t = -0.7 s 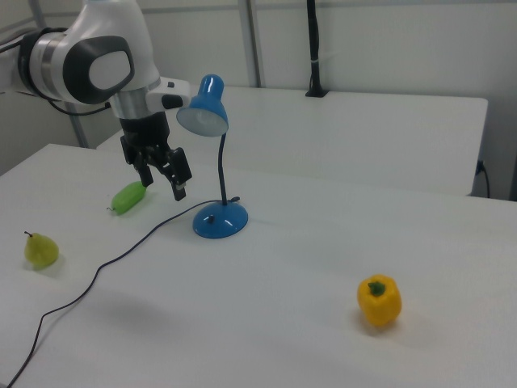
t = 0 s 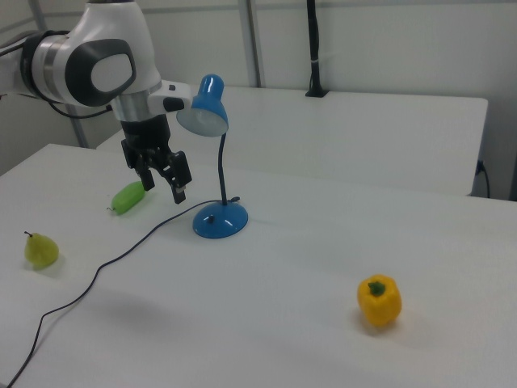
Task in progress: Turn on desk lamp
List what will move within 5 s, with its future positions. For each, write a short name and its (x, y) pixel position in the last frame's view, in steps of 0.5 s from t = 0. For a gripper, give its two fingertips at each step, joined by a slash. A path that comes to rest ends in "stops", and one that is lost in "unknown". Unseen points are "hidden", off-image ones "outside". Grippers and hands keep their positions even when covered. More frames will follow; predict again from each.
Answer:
gripper: (181, 200)/(152, 189) (173, 201)/(166, 198) (180, 192)/(180, 192) (189, 197)/(188, 197) (199, 202)/(199, 202) (203, 210)/(202, 210) (211, 213)/(211, 212) (212, 215)/(212, 215) (214, 216)/(214, 216) stops

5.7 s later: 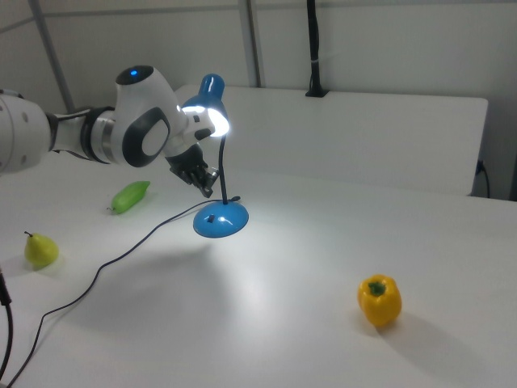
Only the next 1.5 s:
gripper: (210, 195)/(210, 195) (195, 190)/(193, 189) (192, 191)/(171, 182) (185, 193)/(154, 179)

